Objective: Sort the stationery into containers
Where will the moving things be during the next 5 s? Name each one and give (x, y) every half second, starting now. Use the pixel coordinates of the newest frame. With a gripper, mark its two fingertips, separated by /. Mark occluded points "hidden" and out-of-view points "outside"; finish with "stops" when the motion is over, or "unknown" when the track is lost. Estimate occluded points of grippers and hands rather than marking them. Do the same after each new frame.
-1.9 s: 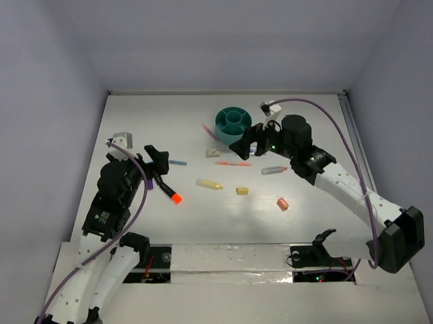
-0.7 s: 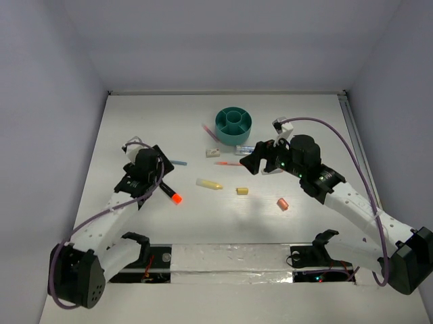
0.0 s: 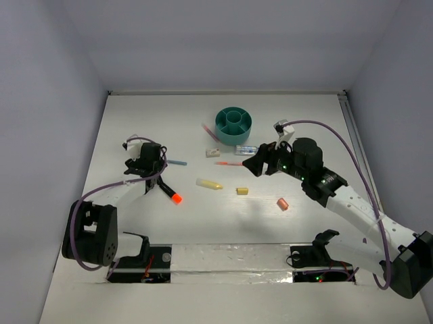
black highlighter with blue cap: (157, 176) (157, 176) (156, 176) (156, 176) (157, 175) (173, 146) hidden hidden hidden hidden hidden
left gripper: (142, 166)/(161, 159) (145, 170)/(162, 163) (147, 173)/(162, 167) (150, 173)/(159, 169) (151, 172)/(159, 168) (166, 143)/(173, 139) (195, 116)/(202, 114) (215, 111)/(222, 110) (223, 116)/(230, 115) (224, 119)/(231, 118) (219, 121)/(231, 120)

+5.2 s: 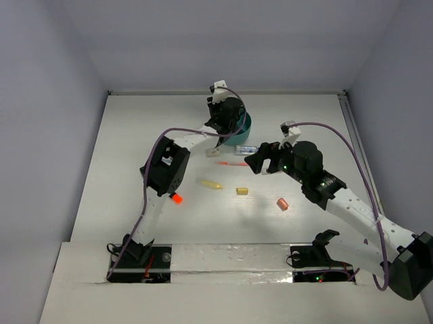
left gripper: (216, 122)/(231, 121) (192, 115)/(210, 108) (160, 129)/(179, 118) (132, 168)/(149, 161) (135, 172)/(153, 166) (137, 172)/(153, 167) (138, 171)/(153, 167) (139, 171)/(153, 168) (141, 171)/(153, 168) stops

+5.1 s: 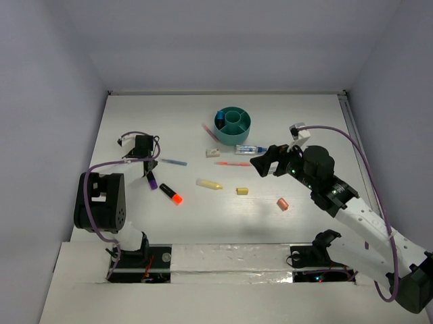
black highlighter with purple cap: (150, 178) (150, 178) (168, 149) (203, 118) (214, 112) hidden hidden hidden (222, 122) stops
left gripper: (143, 172)/(152, 169) (143, 171)/(151, 167) (161, 142)/(169, 139) (197, 112)/(205, 110) (211, 109)/(219, 107) (216, 114)/(224, 112) (214, 116)/(227, 112) (203, 106)/(230, 98) (170, 119)/(201, 105) (151, 161)/(178, 149) (150, 186)/(174, 180)

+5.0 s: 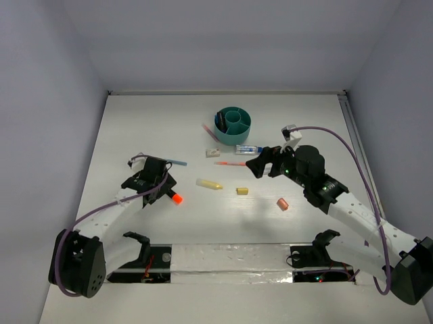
black highlighter with orange cap: (170, 194) (170, 194) (170, 194) (169, 181) (174, 158) (200, 126) hidden hidden hidden hidden hidden
left gripper: (150, 186)/(174, 180) (155, 190)/(173, 183) (161, 191)/(171, 186) (161, 177)/(168, 173) (166, 154)/(173, 150) (197, 118)/(205, 114) (214, 111)/(223, 109) (223, 116)/(231, 114) (222, 119)/(230, 118) (219, 121)/(230, 119) (211, 112)/(235, 107)

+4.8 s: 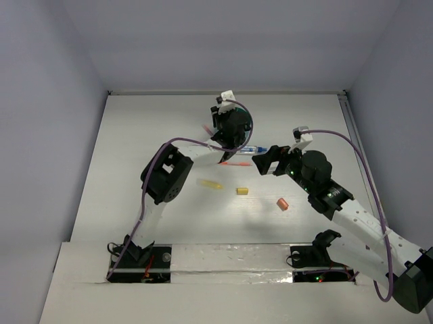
left gripper: (214, 116)/(236, 113) (204, 104)/(233, 94) (175, 116)/(203, 101) (151, 157)/(173, 146) (157, 165)/(175, 158) (163, 164)/(173, 158) (166, 162)/(171, 158) (171, 156)/(175, 154) (197, 137)/(201, 135) (227, 120)/(231, 119) (238, 124)/(242, 124)
right gripper: (252, 157)/(262, 175) (252, 157)/(262, 175) (251, 157)/(262, 175) (250, 158)/(261, 176) (250, 159)/(260, 176) (250, 159)/(260, 176) (250, 159)/(261, 176) (251, 158)/(261, 176) (255, 156)/(264, 174) (263, 152)/(271, 172) (263, 151)/(270, 171)

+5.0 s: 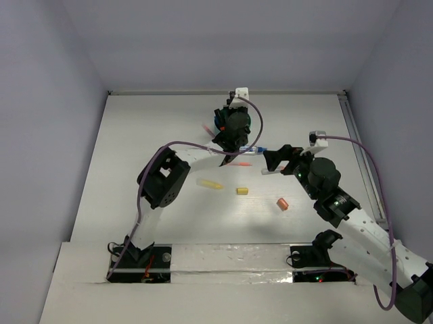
left gripper: (237, 124)/(242, 124) (239, 126)/(244, 126) (237, 127)/(247, 127) (227, 124)/(241, 124) (193, 117)/(207, 114) (194, 123)/(205, 119) (200, 129)/(208, 125) (201, 130)/(208, 126) (200, 131)/(207, 128) (203, 134)/(209, 130) (205, 136)/(211, 133)

